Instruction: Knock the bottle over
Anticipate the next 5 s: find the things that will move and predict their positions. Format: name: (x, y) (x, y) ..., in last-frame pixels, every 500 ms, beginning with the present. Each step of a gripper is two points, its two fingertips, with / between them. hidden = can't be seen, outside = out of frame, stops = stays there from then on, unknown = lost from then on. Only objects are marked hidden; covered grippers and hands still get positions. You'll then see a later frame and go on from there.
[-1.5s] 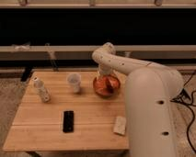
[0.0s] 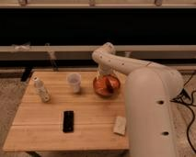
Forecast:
white bottle: (42, 90) (42, 90) (42, 90) (42, 90) (42, 90) (42, 90) (42, 90) (42, 90) (42, 90) (42, 92) (41, 101)
robot's right gripper: (115, 78)/(97, 82) (115, 78)/(97, 82) (115, 77)/(97, 81) (110, 69)/(91, 73) (94, 63)/(76, 69) (79, 63)/(62, 70) (65, 67)/(49, 77) (57, 67)/(41, 79) (53, 68)/(38, 80) (53, 68)/(38, 80) (55, 75)/(41, 88)

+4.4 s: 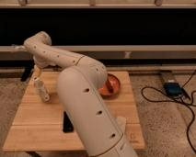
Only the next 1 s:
white bottle: (42, 90) (41, 99) (41, 109)
robot's right gripper: (53, 68)/(38, 80) (54, 74)/(40, 87) (54, 76)/(40, 89)

